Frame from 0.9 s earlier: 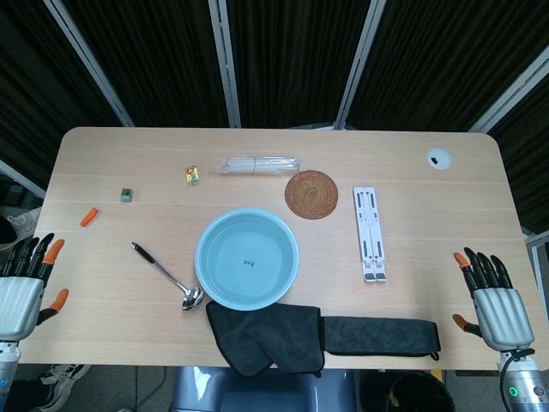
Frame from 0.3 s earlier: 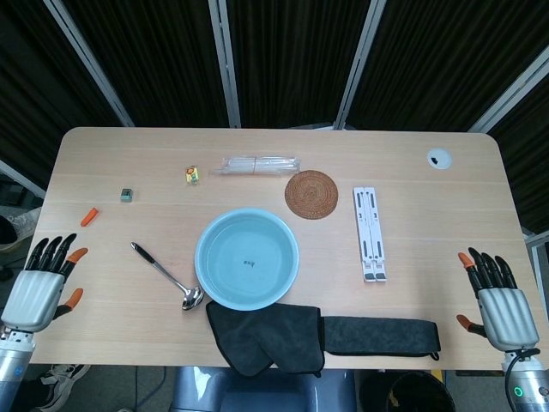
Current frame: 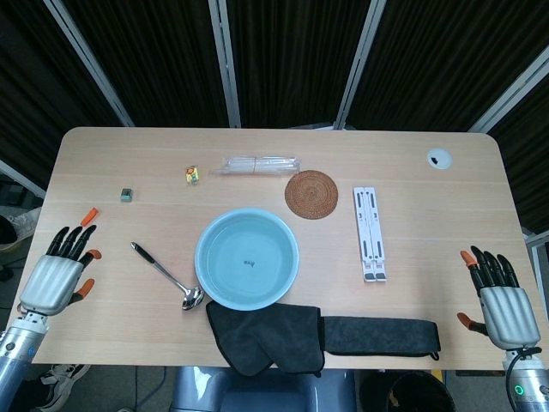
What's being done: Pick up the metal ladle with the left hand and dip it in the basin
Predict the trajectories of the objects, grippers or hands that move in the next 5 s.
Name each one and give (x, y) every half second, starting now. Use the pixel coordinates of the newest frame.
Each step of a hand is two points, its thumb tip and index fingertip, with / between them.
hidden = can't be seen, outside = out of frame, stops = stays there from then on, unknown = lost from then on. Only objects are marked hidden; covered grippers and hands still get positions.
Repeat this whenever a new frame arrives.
metal ladle with black handle: (169, 277) (169, 277) (169, 277) (169, 277) (169, 277) (169, 277) (169, 277) (172, 275) (172, 285) (166, 298) (162, 307)
left robot hand: (93, 280)/(99, 256) (119, 261)/(125, 245) (147, 270)/(154, 256) (157, 277)/(161, 266) (153, 274)/(158, 264) (153, 273)/(158, 262) (155, 271)/(159, 262) (157, 270)/(160, 263) (154, 280)/(158, 273) (146, 296)/(149, 288) (141, 308)/(144, 299)
right robot hand: (459, 314)/(461, 251) (462, 310)/(466, 248) (464, 310)/(469, 248) (471, 310)/(477, 247) (473, 309)/(479, 246) (473, 309)/(479, 246) (472, 308)/(479, 246) (470, 307)/(477, 245) (469, 309)/(475, 246) (469, 311)/(476, 248) (471, 313)/(478, 250)

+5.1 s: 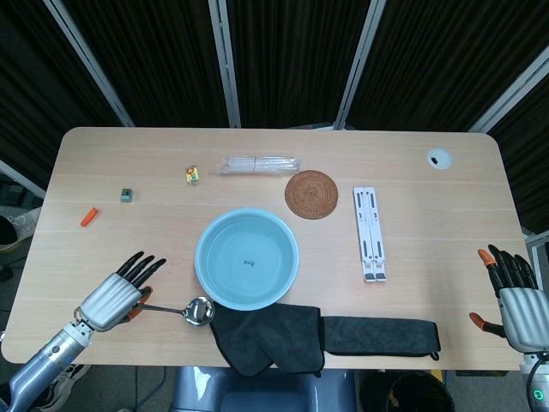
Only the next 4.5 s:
metal ladle with black handle: (161, 309) (161, 316) (163, 311) (166, 277) (179, 256) (203, 250) (216, 250) (220, 250) (227, 252) (227, 252)
left robot hand: (140, 310)/(143, 301) (139, 316)/(143, 308) (139, 309)/(143, 301) (141, 276)/(143, 266) (155, 254)/(158, 245) (182, 248)/(185, 238) (196, 247)/(200, 238) (200, 249)/(205, 238) (204, 250)/(213, 235) (208, 250)/(220, 232)
right robot hand: (471, 313)/(479, 250) (470, 316)/(479, 251) (471, 316)/(480, 252) (474, 314)/(484, 249) (480, 310)/(494, 245) (483, 308)/(499, 243) (486, 306)/(502, 241) stops

